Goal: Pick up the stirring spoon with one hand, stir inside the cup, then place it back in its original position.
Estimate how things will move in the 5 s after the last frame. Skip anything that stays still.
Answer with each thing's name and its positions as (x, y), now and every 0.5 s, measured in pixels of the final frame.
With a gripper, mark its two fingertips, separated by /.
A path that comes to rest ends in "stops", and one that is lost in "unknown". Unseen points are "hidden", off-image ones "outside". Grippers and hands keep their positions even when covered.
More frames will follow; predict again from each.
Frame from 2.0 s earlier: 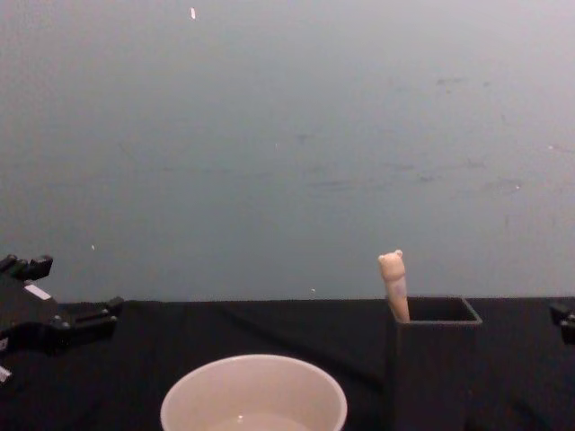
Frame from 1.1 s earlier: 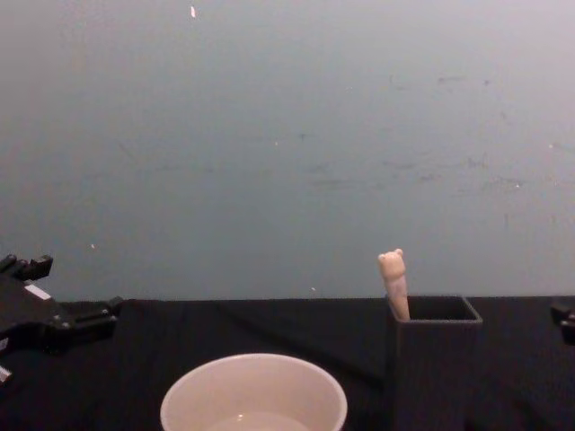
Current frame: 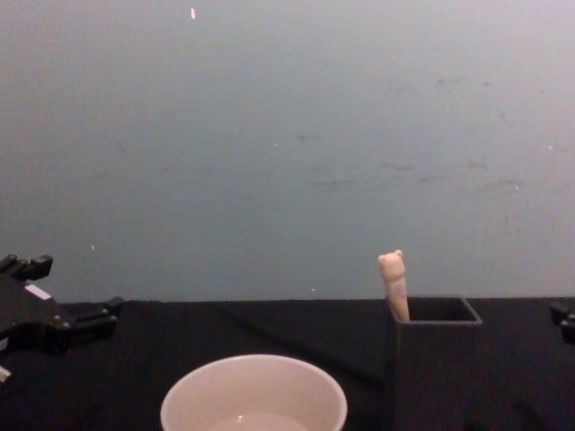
spoon with bear-shaped handle: (408, 341) (408, 341) (408, 341) (408, 341) (408, 341) (408, 341) (408, 341) (408, 341) (407, 342) (408, 335) (412, 316)
robot's right gripper: (562, 312)/outside (523, 256)/outside (439, 220)/(489, 188) (388, 248)/(437, 219) (375, 275)/(421, 244) (356, 278)/(399, 246) (347, 287)/(389, 254) (345, 289)/(387, 256) (351, 282)/(380, 260) (364, 275)/(374, 267) (364, 275)/(374, 267)

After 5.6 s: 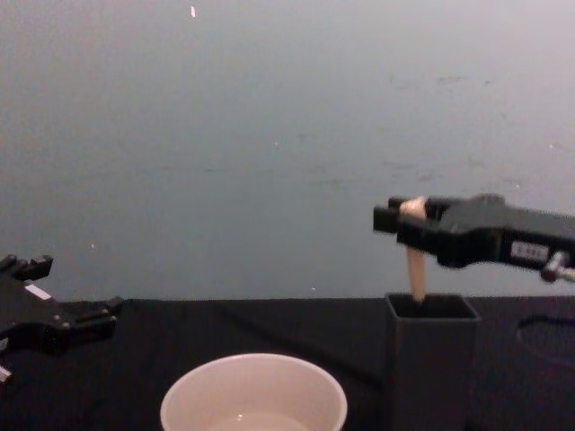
spoon with bear-shaped handle: (418, 295) (431, 224) (427, 169) (349, 181) (282, 240) (254, 302) (247, 338) (258, 345) (283, 358) (260, 348) (240, 337)
robot's right gripper: (382, 220)/(392, 213) (408, 131)/(420, 127) (410, 73)/(424, 72) (332, 79)/(345, 79) (259, 138)/(273, 136) (225, 215)/(240, 211) (217, 255)/(232, 250) (233, 252)/(248, 247) (255, 266)/(269, 261) (198, 279)/(214, 272) (210, 247)/(225, 243)

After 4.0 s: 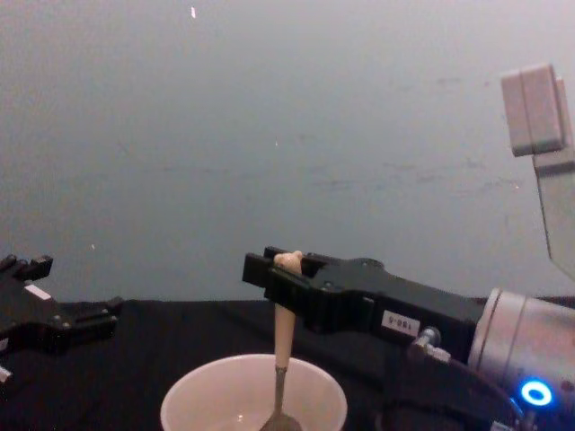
spoon with bear-shaped handle: (283, 358) (260, 348) (240, 337) (270, 337) (268, 348) (241, 366) (247, 343) (270, 338) (288, 361) (282, 354) (275, 347)
robot's right gripper: (255, 266)/(269, 261) (198, 279)/(214, 272) (210, 247)/(225, 243) (236, 247)/(251, 242) (263, 266)/(278, 261) (209, 272)/(225, 265) (218, 248)/(233, 243) (239, 250)/(254, 245) (260, 267)/(274, 261) (201, 270)/(218, 264) (218, 254)/(234, 248)

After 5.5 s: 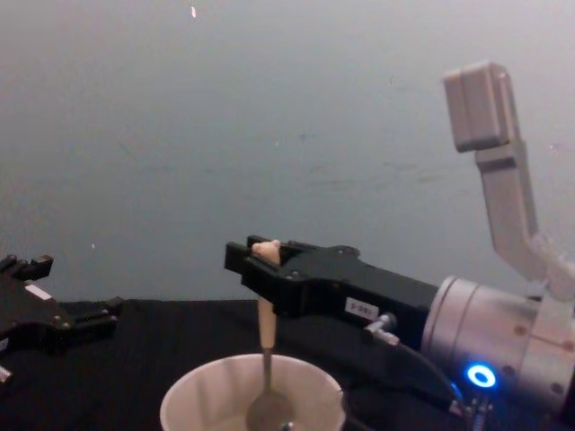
spoon with bear-shaped handle: (268, 340) (248, 361) (232, 369) (244, 342) (276, 305) (319, 217) (402, 159) (442, 191) (437, 243) (438, 293) (441, 321)
robot's right gripper: (236, 255)/(251, 249) (256, 280)/(271, 273) (190, 282)/(208, 275) (219, 251)/(235, 245) (240, 228)/(256, 224) (298, 121)/(314, 120) (387, 59)/(403, 59) (428, 96)/(445, 95) (420, 143)/(437, 143) (419, 212)/(436, 212) (424, 242)/(441, 243)

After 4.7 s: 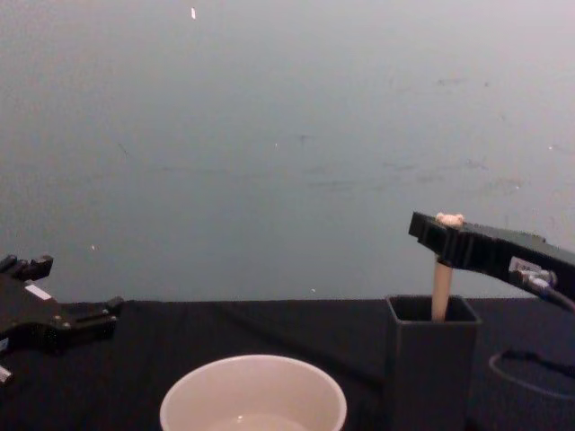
spoon with bear-shaped handle: (439, 310) (442, 328) (443, 343) stops
robot's right gripper: (422, 224)/(438, 225) (425, 249)/(442, 250) (426, 265)/(443, 266) (424, 266)/(443, 267) (404, 263)/(459, 266) (403, 223)/(476, 223) (465, 149)/(540, 144) (499, 269)/(573, 258) (492, 328)/(566, 315) stops

